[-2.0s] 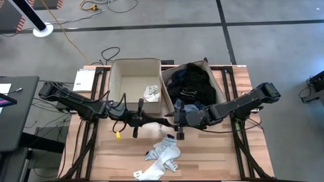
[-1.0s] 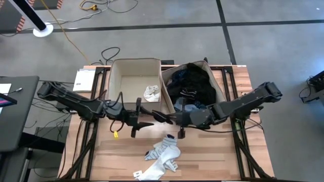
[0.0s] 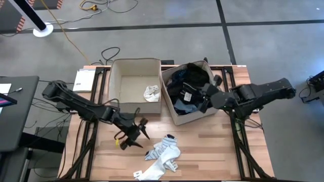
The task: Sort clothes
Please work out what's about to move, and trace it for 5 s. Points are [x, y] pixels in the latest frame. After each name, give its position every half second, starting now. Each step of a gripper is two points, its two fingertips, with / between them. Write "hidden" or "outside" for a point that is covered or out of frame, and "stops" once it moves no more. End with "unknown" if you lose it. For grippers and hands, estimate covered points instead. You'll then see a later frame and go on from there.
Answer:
black sock: [189, 94] [202, 93] [204, 96] stops
long white sock: [160, 165] [160, 165] [160, 165] [160, 165] [160, 165] [160, 165] [160, 165] [160, 167] [162, 159] [165, 147] [168, 136]
robot's left gripper: [150, 140]/[143, 148] [152, 145]/[145, 152] [150, 134]/[146, 142] [140, 125]/[137, 134] [137, 127]/[133, 135] [137, 127]/[134, 135] [139, 127]/[135, 136] [139, 127]/[135, 136] [147, 134]/[142, 143] [162, 132]/[158, 141] [168, 132]/[164, 141]
robot's right gripper: [195, 89]/[195, 89] [207, 89]/[207, 89] [211, 94]/[212, 93] [209, 93]/[213, 88] [196, 111]/[197, 103] [182, 151]/[180, 143] [173, 159]/[171, 151] [172, 158]/[172, 157] [172, 150]/[172, 150] [170, 132]/[170, 132] [169, 127]/[169, 127]

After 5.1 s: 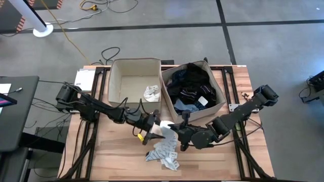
long white sock: [169, 134] [164, 128] [159, 123] [147, 102] [141, 92] [143, 95] [145, 98] stops
grey striped sock: [158, 154] [158, 154] [158, 154] [158, 154] [158, 154] [158, 154] [158, 154] [158, 154] [158, 152] [162, 148] [167, 142]
robot's left gripper: [169, 129]/[166, 138] [166, 135]/[166, 135] [159, 126]/[159, 126] [144, 93]/[144, 93] [140, 83]/[140, 83] [142, 93]/[142, 94] [142, 90]/[143, 96] [141, 85]/[142, 93] [140, 88]/[140, 97] [140, 99]/[139, 108] [145, 120]/[142, 128]
robot's right gripper: [169, 127]/[169, 127] [169, 126]/[169, 126] [174, 132]/[174, 129] [177, 137]/[178, 131] [175, 141]/[176, 135] [174, 147]/[174, 142] [171, 156]/[170, 150] [166, 158]/[165, 153] [166, 156]/[166, 156] [166, 153]/[166, 153] [169, 141]/[169, 141]

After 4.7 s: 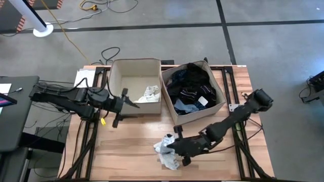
grey striped sock: [166, 146] [169, 140] [174, 136] [175, 135] [174, 135] [173, 137] [171, 138] [166, 136] [163, 134] [160, 130] [158, 126]
robot's left gripper: [140, 108]/[138, 117] [151, 125]/[146, 134] [161, 130]/[156, 140] [162, 131]/[157, 141] [161, 131]/[156, 142] [161, 131]/[156, 142] [163, 131]/[158, 142] [165, 132]/[160, 143] [166, 128]/[163, 137] [163, 135]/[163, 135] [160, 124]/[159, 124]
robot's right gripper: [167, 147]/[167, 147] [169, 139]/[169, 139] [171, 138]/[171, 138] [176, 145]/[175, 140] [176, 143]/[176, 134] [177, 141]/[177, 140] [174, 141]/[174, 140] [170, 137]/[170, 137] [168, 138]/[168, 138] [167, 138]/[167, 138] [171, 139]/[170, 133]

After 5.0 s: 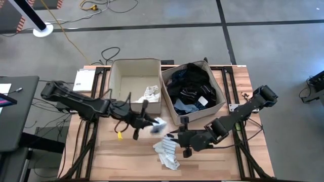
grey striped sock: [158, 126] [150, 109] [142, 93] [136, 80] [136, 83] stops
grey striped sock: [169, 144] [169, 144] [169, 144] [169, 144] [169, 144] [169, 144] [169, 143] [172, 137] [174, 132] [176, 127] [175, 126]
robot's left gripper: [160, 124]/[159, 124] [144, 87]/[144, 88] [135, 72]/[135, 72] [133, 75]/[134, 76] [135, 76]/[136, 80] [137, 77]/[138, 83] [140, 88]/[139, 96] [146, 105]/[144, 113] [157, 120]/[154, 127] [170, 125]/[166, 133] [173, 124]/[171, 130]
robot's right gripper: [171, 139]/[170, 133] [174, 144]/[174, 133] [172, 148]/[172, 138] [171, 150]/[171, 140] [172, 150]/[172, 140] [173, 147]/[173, 138] [171, 146]/[171, 139] [174, 141]/[174, 140] [178, 134]/[178, 134] [180, 127]/[180, 127] [179, 126]/[179, 126]

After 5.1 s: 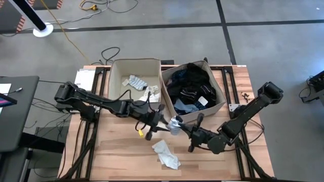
grey striped sock: [175, 126] [173, 122] [157, 103] [141, 83] [142, 88] stops
short white sock: [166, 155] [166, 155] [166, 155] [166, 155] [166, 155] [166, 155] [166, 155] [167, 155] [167, 153] [167, 148] [165, 139]
robot's left gripper: [172, 127]/[171, 131] [169, 127]/[169, 127] [141, 85]/[141, 85] [142, 81]/[142, 83] [139, 77]/[141, 85] [144, 100]/[143, 109] [147, 114]/[145, 124] [147, 117]/[145, 126] [148, 121]/[145, 130] [148, 122]/[144, 131] [148, 125]/[144, 135]
robot's right gripper: [179, 126]/[179, 126] [178, 124]/[179, 123] [179, 123]/[181, 116] [172, 118]/[174, 111] [178, 148]/[176, 140] [176, 163]/[174, 156] [174, 161]/[173, 154] [172, 161]/[172, 161] [170, 152]/[170, 152] [170, 143]/[170, 143] [167, 136]/[167, 136]

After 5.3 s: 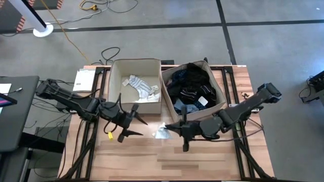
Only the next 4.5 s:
short white sock: [163, 132] [160, 122] [158, 111] [156, 108] [154, 95] [146, 85] [140, 82] [140, 88] [139, 90] [138, 92]
robot's left gripper: [148, 125]/[144, 135] [151, 117]/[148, 130] [158, 104]/[159, 117] [158, 101]/[158, 102] [156, 85]/[156, 85] [145, 61]/[145, 61] [138, 74]/[138, 74] [140, 80]/[140, 80] [140, 81]/[140, 84] [132, 68]/[134, 76]
robot's right gripper: [165, 128]/[165, 128] [163, 119]/[163, 119] [159, 108]/[159, 108] [160, 113]/[160, 113] [163, 114]/[163, 109] [173, 122]/[174, 114] [191, 132]/[191, 125] [207, 135]/[207, 129] [210, 134]/[211, 128] [217, 128]/[218, 122]

